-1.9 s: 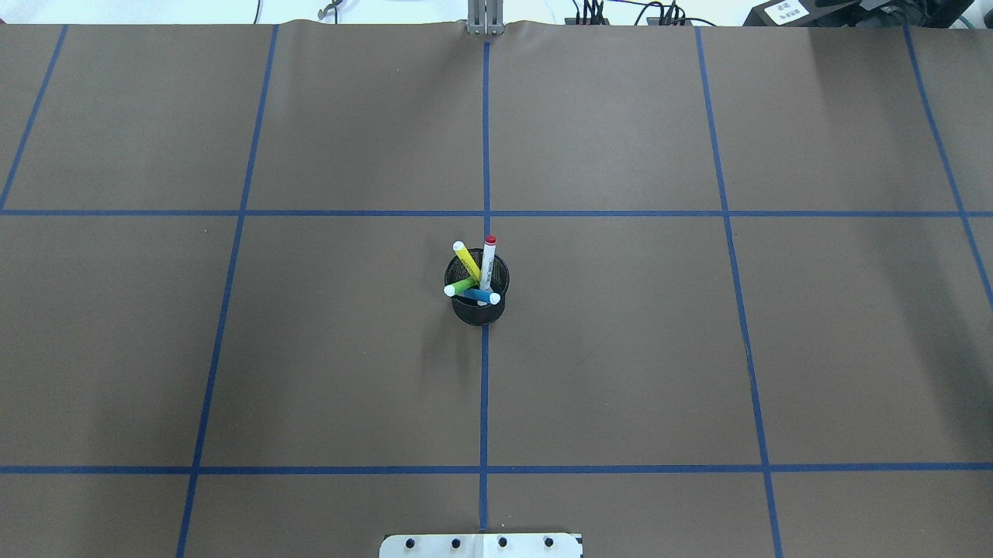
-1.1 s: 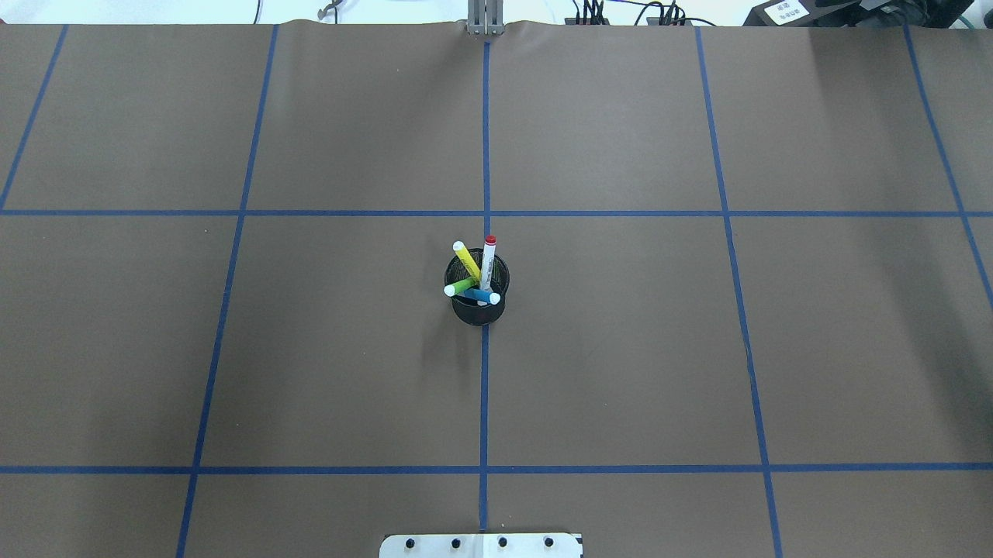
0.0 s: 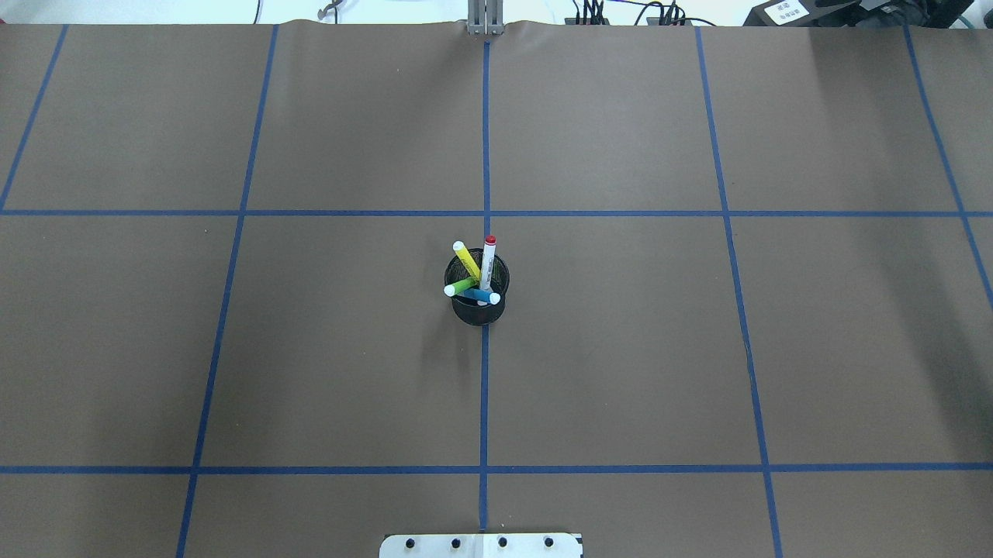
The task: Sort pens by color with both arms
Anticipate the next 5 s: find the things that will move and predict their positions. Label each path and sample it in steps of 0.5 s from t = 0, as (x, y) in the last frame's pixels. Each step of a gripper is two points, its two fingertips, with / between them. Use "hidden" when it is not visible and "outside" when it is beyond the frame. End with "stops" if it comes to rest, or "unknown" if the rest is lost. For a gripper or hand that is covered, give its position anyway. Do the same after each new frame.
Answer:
robot's right gripper: outside outside outside (959, 205)/outside (804, 203)/(854, 207) (629, 240)/(684, 249) (525, 295)/(575, 294) (490, 313)/(530, 309) (475, 304)/(512, 300) (482, 291)/(517, 288) (485, 290)/(519, 288)

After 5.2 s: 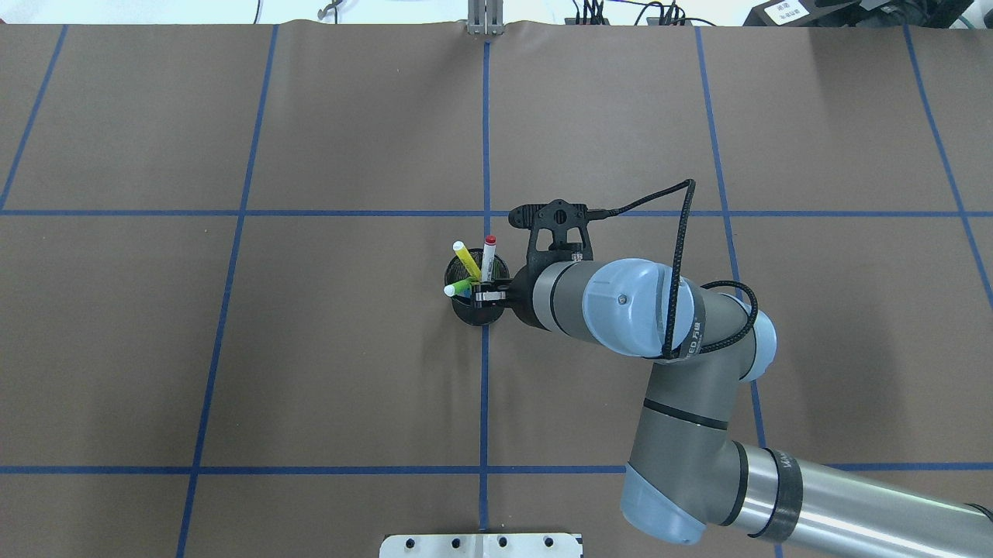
blue pen: (479, 296) (479, 296) (480, 293) (490, 283) (500, 272) (522, 253) (565, 223) (598, 170) (592, 145) (569, 137) (560, 166)
robot's right gripper: (481, 290)/(515, 288) (477, 294)/(507, 291) (483, 294)/(497, 293) (481, 292)/(492, 292) (493, 273)/(505, 272) (522, 258)/(535, 258) (563, 229)/(575, 229) (602, 161)/(614, 162) (598, 116)/(610, 118) (568, 131)/(579, 133) (554, 163)/(564, 164)

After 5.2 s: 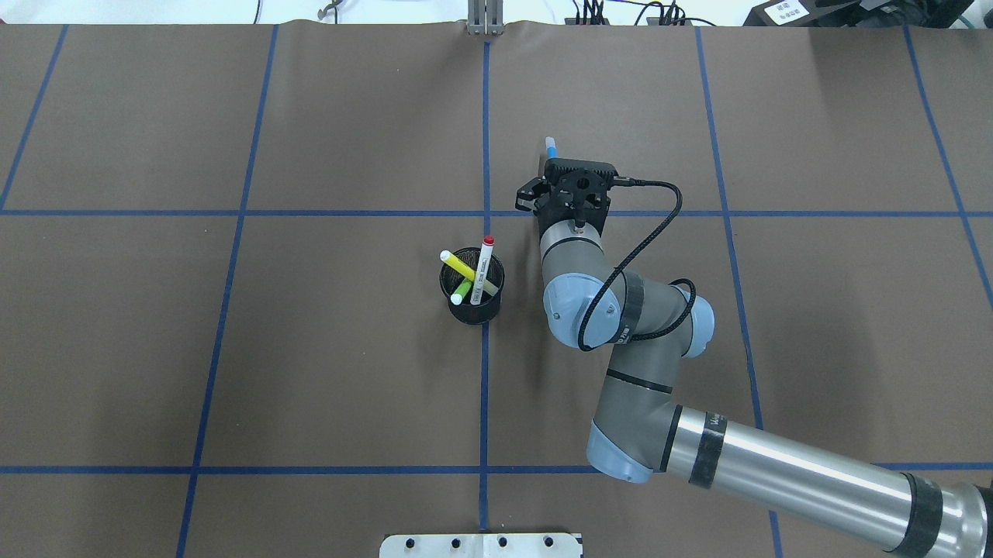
robot's left gripper: outside outside outside outside outside/(29, 178) (146, 179)/(217, 183) (312, 207)/(382, 213) (421, 201)/(485, 208) (456, 240)/(512, 245) (466, 249)/(507, 252) (467, 247)/(506, 251)
robot's right gripper: (553, 172)/(564, 173) (554, 185)/(565, 186) (548, 188)/(577, 190) (542, 186)/(584, 188) (590, 176)/(648, 177) (708, 155)/(768, 147) (866, 170)/(924, 153) (913, 193)/(965, 176) (917, 195)/(969, 179) (923, 197)/(975, 180) (925, 198)/(977, 181)

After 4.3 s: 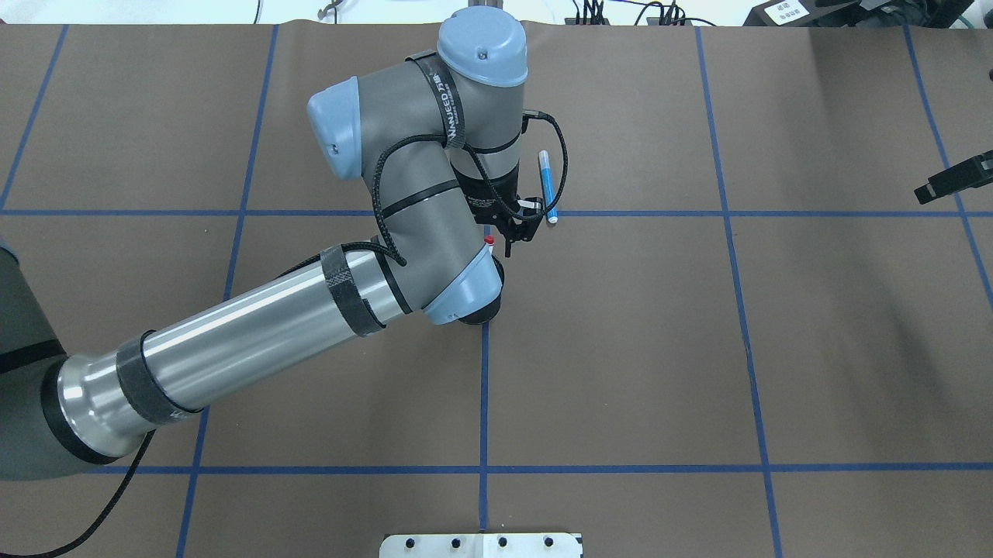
red and white marker: (482, 274) (483, 274) (484, 274) (484, 272) (485, 260) (485, 233) (483, 179) (482, 109) (480, 91) (478, 100) hidden
robot's left gripper: (464, 249)/(507, 252) (466, 247)/(506, 251) (476, 249)/(498, 250) (480, 245)/(492, 246) (481, 231)/(494, 231) (480, 206)/(494, 206) (477, 135)/(491, 134) (466, 76)/(479, 75) (474, 58)/(486, 57) (471, 61)/(484, 61) (478, 102)/(489, 102)
robot's right gripper: (921, 196)/(973, 180) (925, 197)/(977, 181) (925, 198)/(978, 181) (926, 197)/(978, 181) (927, 197)/(979, 180) (927, 195)/(979, 178) (932, 191)/(985, 174) (933, 186)/(987, 170) (932, 183)/(985, 166) stops

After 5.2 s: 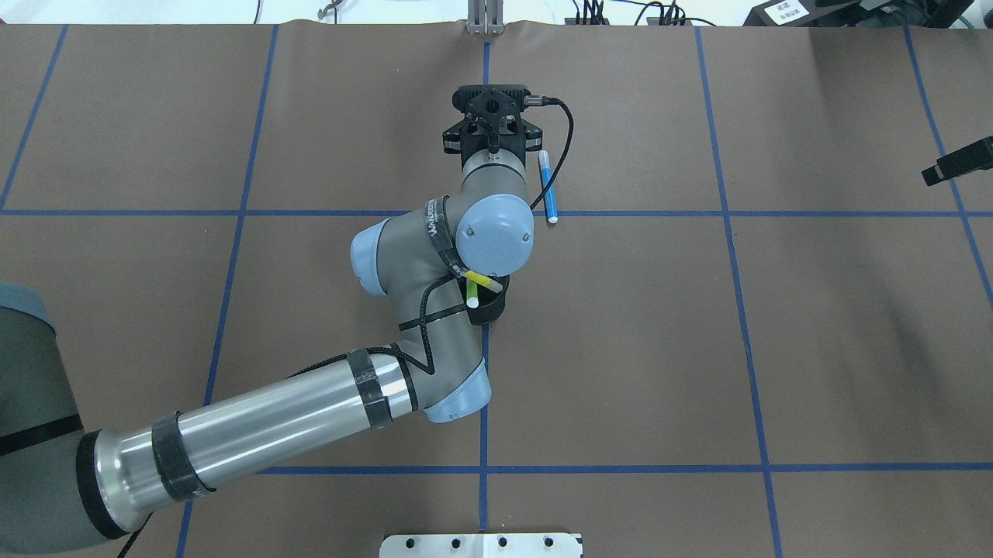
robot's left gripper: (485, 112)/(497, 112) (495, 117)/(506, 117) (496, 117)/(508, 117) (499, 117)/(510, 116) (482, 119)/(525, 118) (491, 103)/(551, 104) (449, 68)/(514, 72) (314, 68)/(377, 75) (185, 70)/(245, 74) (119, 65)/(179, 71) (115, 68)/(175, 74)
robot's right gripper: (929, 178)/(982, 161) (932, 176)/(985, 158) (935, 174)/(989, 157) (936, 174)/(990, 157) (936, 174)/(990, 156) (935, 170)/(989, 153) (915, 145)/(972, 132) (803, 133)/(863, 129) (625, 189)/(687, 191) (513, 281)/(574, 281) (476, 303)/(528, 297)

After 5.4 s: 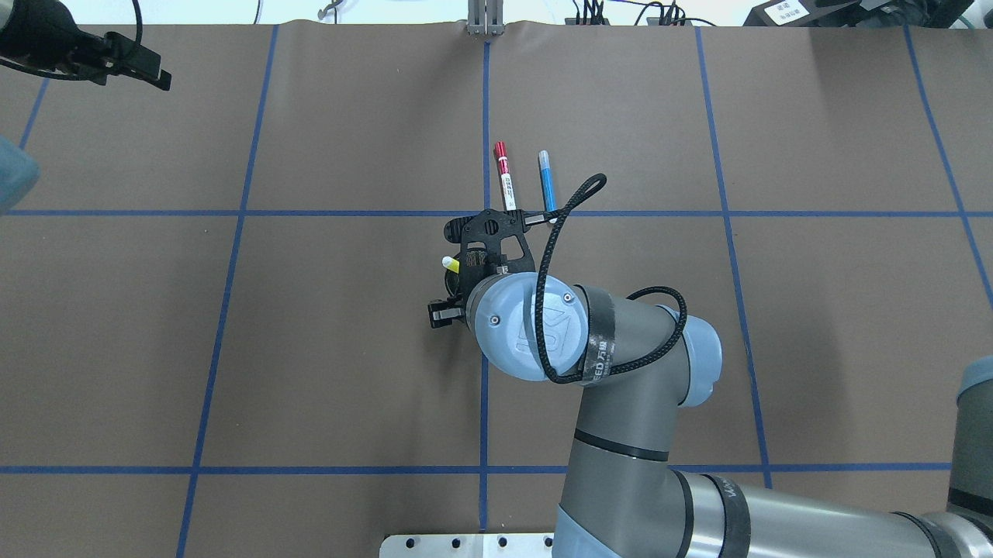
yellow pen: (472, 274) (472, 274) (472, 274) (472, 274) (474, 272) (476, 268) hidden hidden (482, 295) hidden (482, 295)
robot's right gripper: (457, 304)/(507, 295) (452, 306)/(495, 296) (455, 305)/(490, 296) (462, 302)/(486, 297) (468, 300)/(480, 297) (485, 293)/(497, 290) (507, 287)/(521, 284) (480, 234)/(494, 232) (439, 153)/(452, 152) (437, 129)/(448, 129) (444, 148)/(455, 148)

